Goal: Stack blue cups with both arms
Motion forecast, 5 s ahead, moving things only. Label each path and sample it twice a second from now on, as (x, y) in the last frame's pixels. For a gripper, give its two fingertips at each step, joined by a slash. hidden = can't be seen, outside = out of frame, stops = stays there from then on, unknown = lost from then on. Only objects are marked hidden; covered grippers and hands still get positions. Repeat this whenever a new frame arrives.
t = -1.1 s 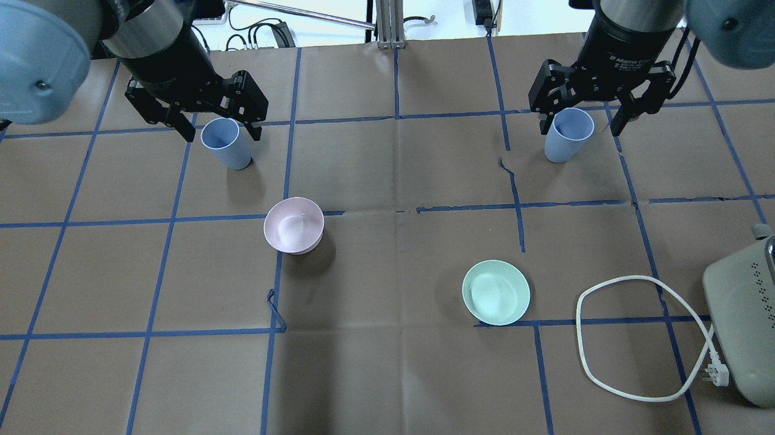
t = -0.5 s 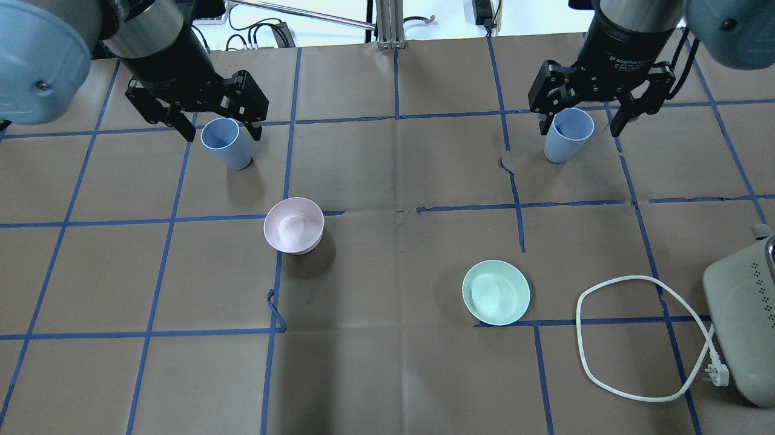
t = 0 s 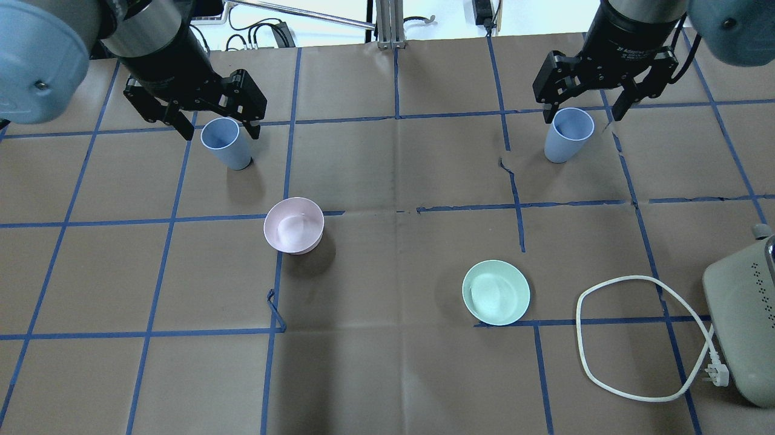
blue cup: (226, 143) (226, 143) (226, 143) (226, 143) (226, 143) (227, 143) (237, 139) (256, 126) (330, 120) (374, 132) (392, 142)
blue cup: (568, 134) (568, 134) (568, 134) (568, 134) (568, 134) (569, 136) (576, 127) (592, 101) (610, 98) stops
robot's left gripper: (192, 135)/(253, 133) (176, 125)/(234, 123) (181, 113)/(232, 109) (196, 117)/(241, 113) (215, 130)/(255, 127) (231, 140)/(255, 139) (243, 140)/(246, 140) (272, 124)/(274, 124) (355, 120)/(357, 120) (398, 135)/(401, 135) (391, 135)/(416, 136)
robot's right gripper: (550, 119)/(613, 117) (606, 97)/(666, 98) (620, 69)/(673, 68) (594, 102)/(641, 101) (577, 131)/(621, 130) (579, 139)/(605, 139) (590, 128)/(592, 128) (611, 100)/(613, 100) (635, 94)/(638, 94) stops

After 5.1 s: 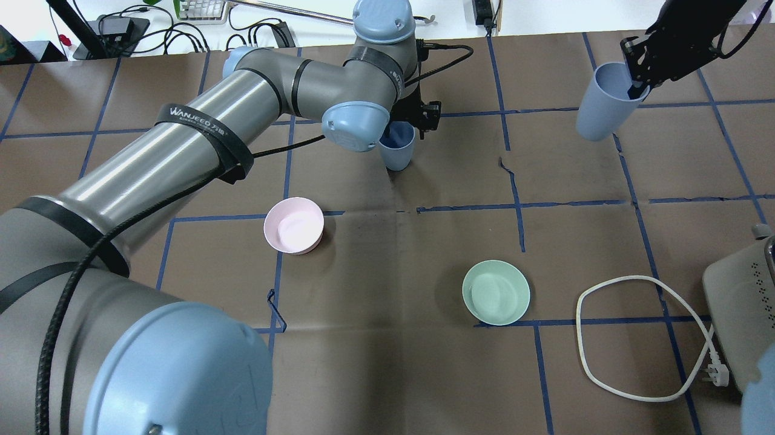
blue cup: (609, 101) (598, 98) (554, 96) (463, 96) (406, 98) (401, 110) (395, 121) stops
robot's left gripper: (388, 132)/(419, 133) (365, 117)/(413, 117) (293, 117)/(349, 115) (207, 139)/(268, 135) (199, 144)/(259, 141) stops
robot's right gripper: (632, 97)/(635, 98) (621, 95)/(623, 95) (571, 94)/(574, 94) (482, 95)/(484, 96) (426, 98)/(428, 99) (419, 108)/(421, 108) (415, 120)/(418, 121) (402, 121)/(418, 124) (418, 82)/(469, 89) (509, 111)/(570, 112) (529, 144)/(592, 145)

